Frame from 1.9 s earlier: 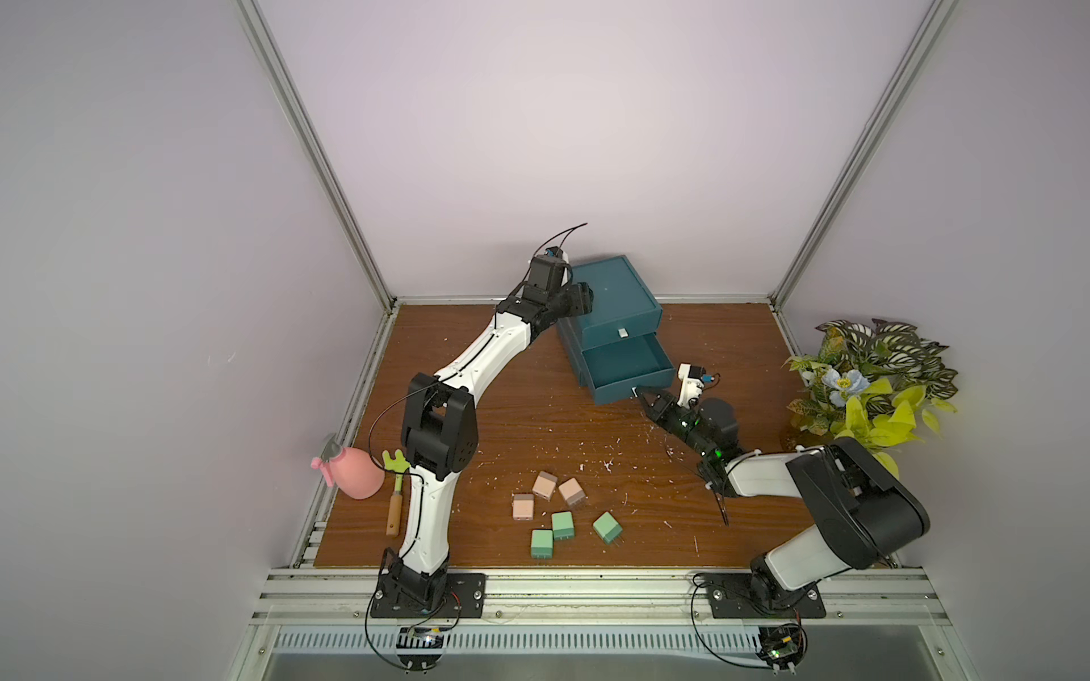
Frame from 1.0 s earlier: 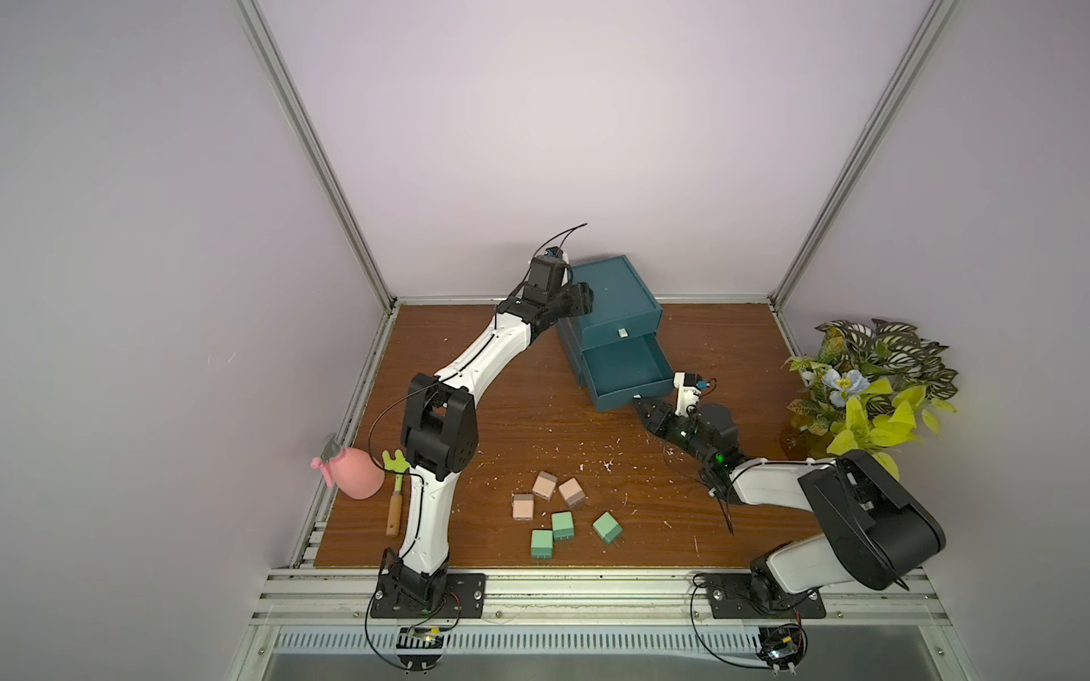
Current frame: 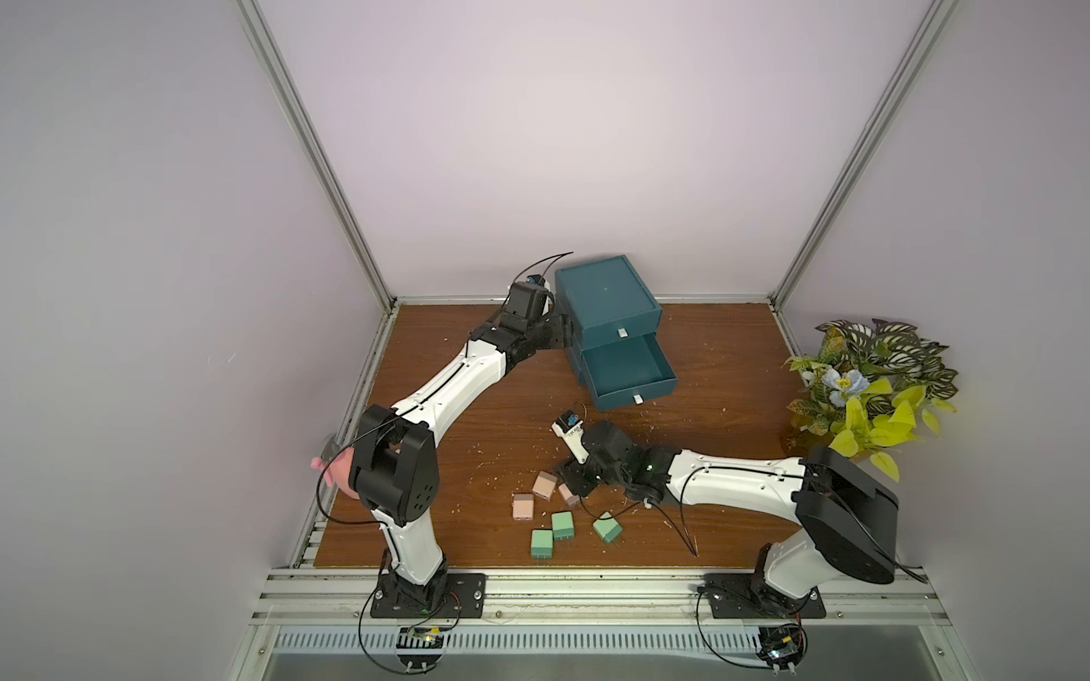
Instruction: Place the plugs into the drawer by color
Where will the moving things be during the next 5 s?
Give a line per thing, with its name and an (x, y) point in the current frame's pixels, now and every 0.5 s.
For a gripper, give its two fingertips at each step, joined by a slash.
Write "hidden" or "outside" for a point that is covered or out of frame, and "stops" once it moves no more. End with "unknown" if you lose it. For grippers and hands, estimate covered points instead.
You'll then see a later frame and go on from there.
pink plug: (571, 492) (571, 492) (571, 492) hidden hidden hidden hidden hidden hidden (603, 383) (603, 383)
left gripper: (569, 320)/(571, 344) (569, 324)/(571, 347) (569, 325)/(571, 347) (569, 318)/(571, 342) (577, 306)/(579, 329) stops
right gripper: (564, 485)/(576, 473) (562, 497)/(577, 483) (563, 499)/(577, 485) (565, 474)/(579, 462) (584, 407)/(598, 396) (595, 377)/(611, 367) (596, 384)/(611, 375) (595, 385)/(612, 376) (581, 423)/(598, 409) (557, 487)/(568, 469) (545, 500)/(554, 479)

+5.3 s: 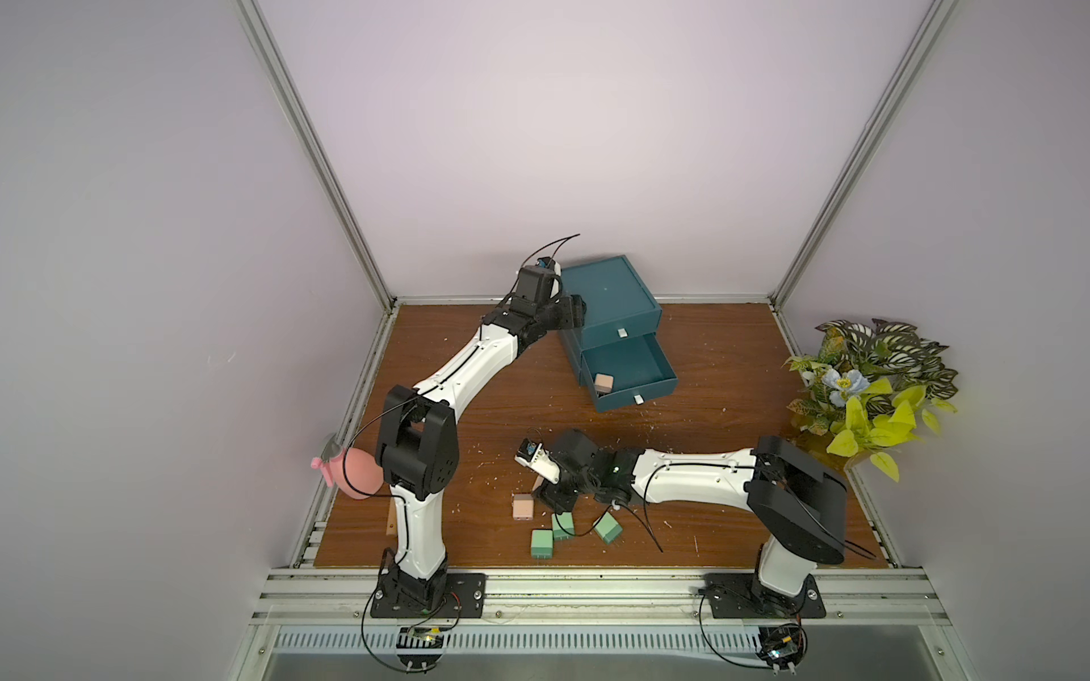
pink plug: (545, 485) (545, 485) (545, 485) (545, 484) (551, 460) (562, 421) hidden hidden hidden hidden hidden
right gripper: (542, 499)/(550, 477) (542, 498)/(550, 477) (542, 495)/(548, 477) (542, 494)/(548, 476) (548, 470)/(556, 451) (579, 410)/(588, 392) (616, 370)/(626, 353) (621, 381)/(632, 367) (621, 387)/(636, 374) (610, 393)/(627, 377) (567, 428)/(578, 409)

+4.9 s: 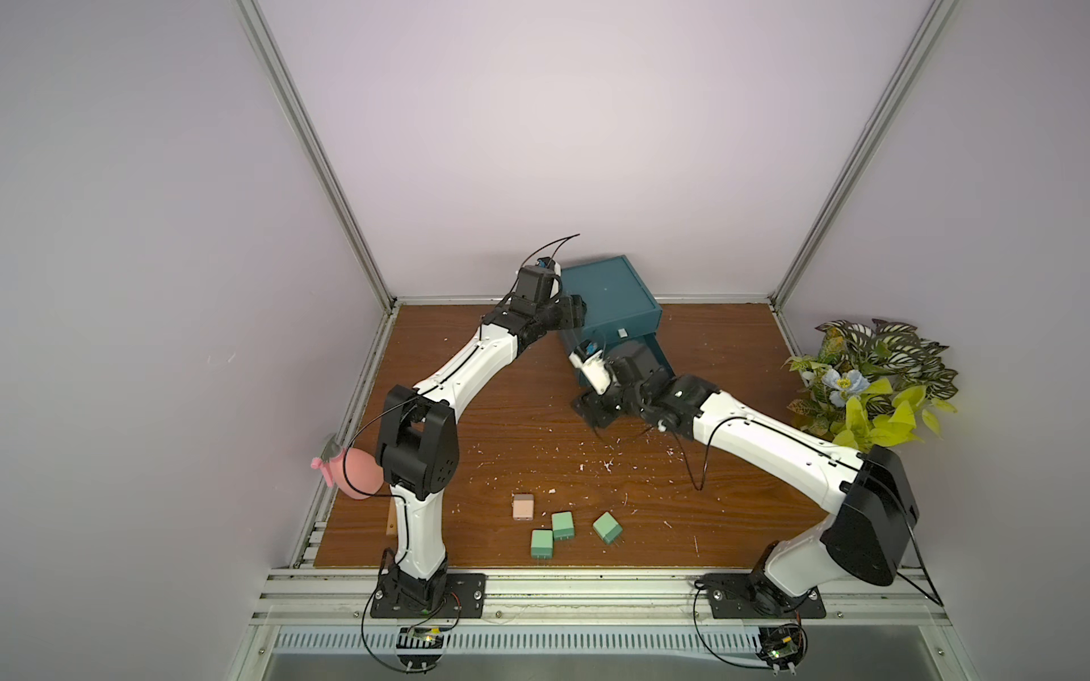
pink plug: (523, 506) (523, 506) (523, 506) (523, 506) (523, 506) (523, 505) (525, 494) (548, 447) (606, 394) (642, 352) (647, 361)
right gripper: (576, 410)/(588, 392) (531, 499)/(538, 477) (523, 515)/(528, 491) (523, 519)/(525, 494) (521, 516)/(525, 495) (521, 515)/(525, 494) (523, 505)/(529, 484) (546, 457)/(553, 439) (604, 405)/(613, 386) (639, 363)/(649, 346) (642, 371)/(653, 355)

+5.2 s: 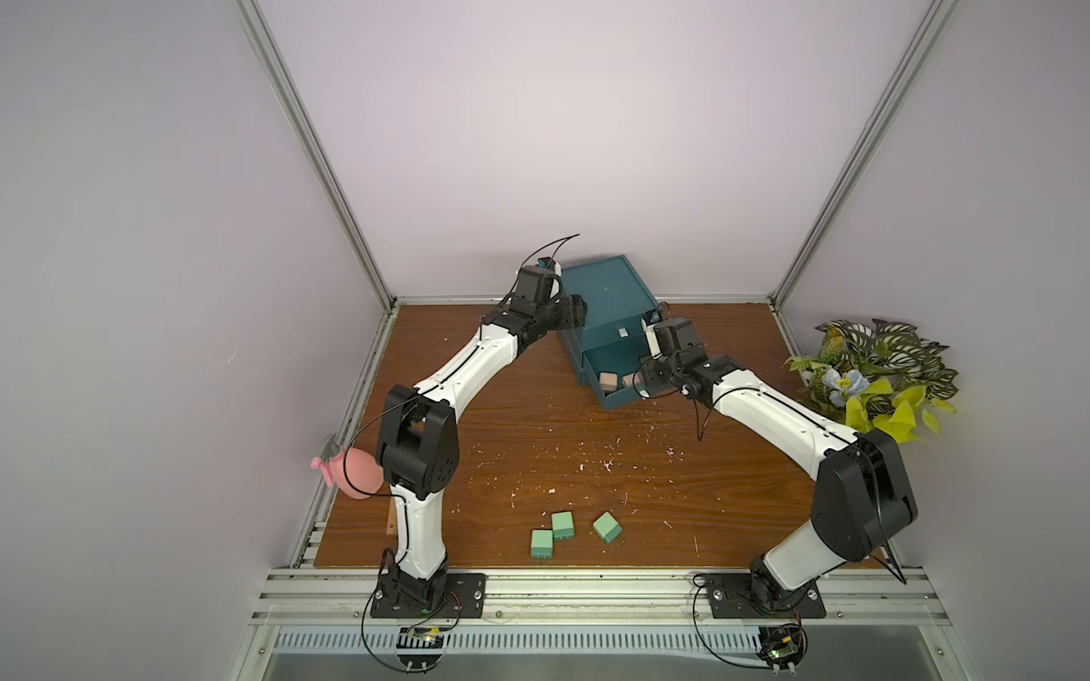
pink plug: (608, 381) (608, 381) (608, 381) (608, 381) (608, 381) (607, 381) (604, 377) (598, 368) (594, 361) hidden hidden
pink plug: (632, 380) (632, 380) (632, 380) (632, 380) (632, 380) (631, 379) (627, 376) (621, 369) (617, 361) hidden hidden
teal drawer: (630, 371) (630, 371) (630, 371) (630, 371) (630, 371) (629, 370) (626, 367) (621, 359) (614, 346) (610, 337) (608, 334)
left gripper: (582, 301)/(584, 323) (581, 298)/(582, 320) (581, 285)/(582, 307) stops
right gripper: (644, 375)/(654, 359) (644, 378)/(657, 361) (652, 381)/(663, 365) (647, 412)/(656, 400) (639, 412)/(647, 403) (634, 406)/(641, 399) (628, 404)/(634, 397) (616, 396)/(623, 390) (607, 381)/(614, 374) (599, 367)/(606, 360) (594, 361)/(601, 354)

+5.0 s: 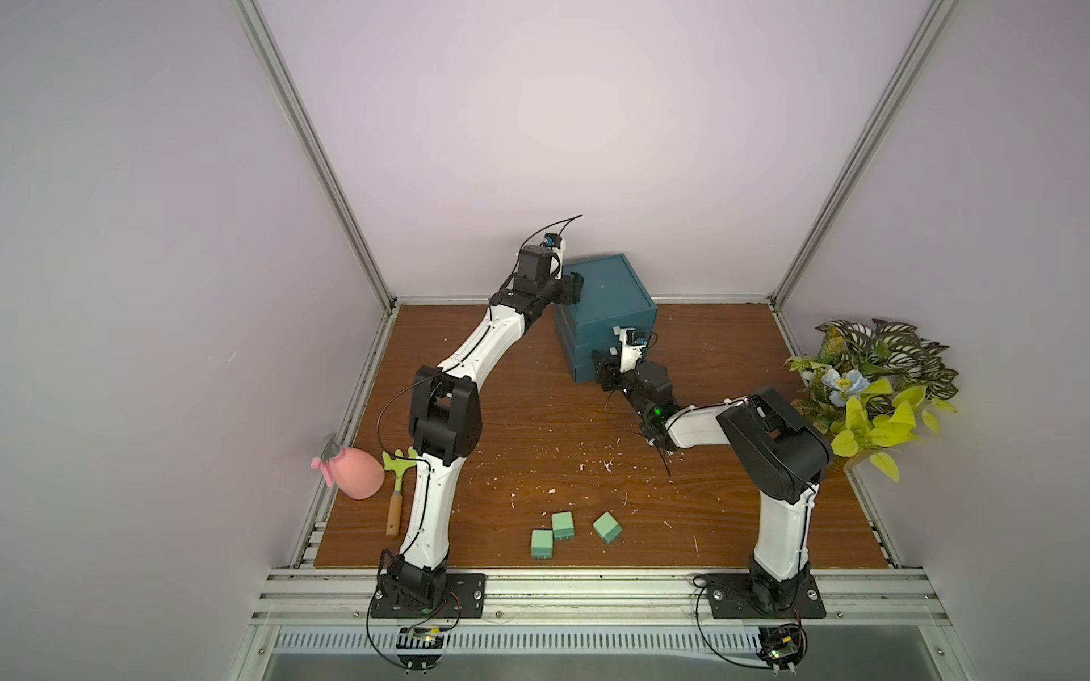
teal drawer: (606, 354) (606, 354) (606, 354) (606, 354) (606, 354) (609, 360) (613, 372) (615, 383) stops
right gripper: (594, 361)/(601, 354) (601, 378)/(610, 371) (613, 378)/(623, 376) (610, 374)/(619, 370) (607, 371)/(614, 368) (612, 378)/(617, 375) (619, 394)/(624, 390) (622, 411)/(627, 406) (624, 414)/(631, 408) (626, 417)/(635, 410) (612, 457)/(624, 447)

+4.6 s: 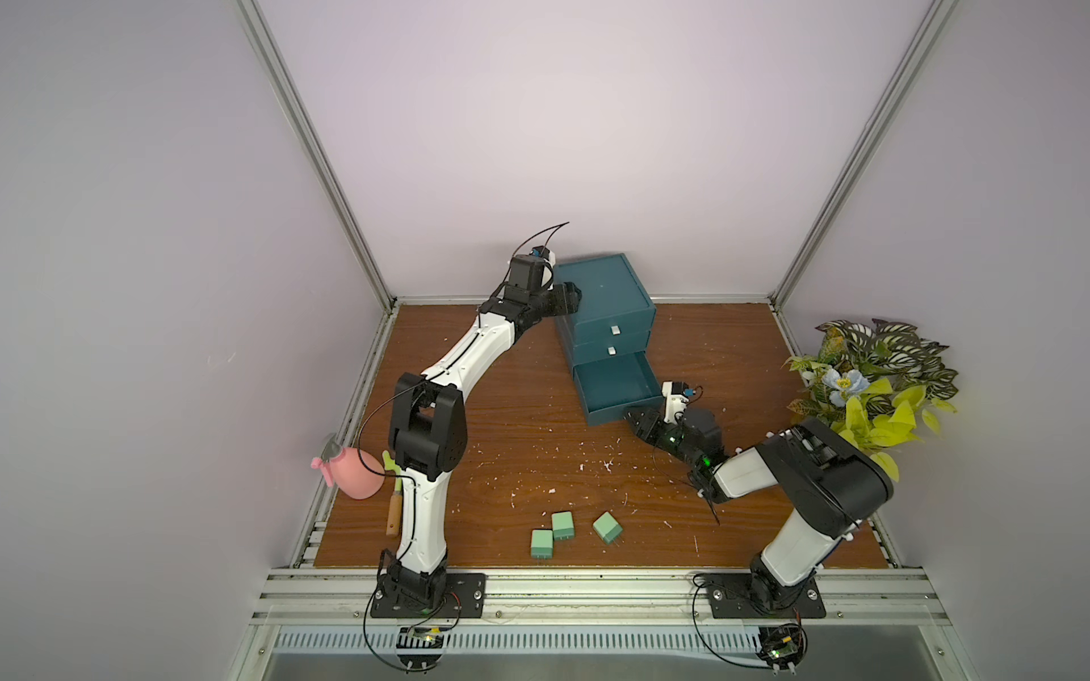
right gripper: (627, 417)/(635, 410) (608, 466)/(621, 456) (591, 514)/(608, 500) (591, 528)/(613, 516) (594, 528)/(613, 516) (596, 528)/(613, 516) (603, 417)/(620, 407) (594, 410)/(611, 400) stops

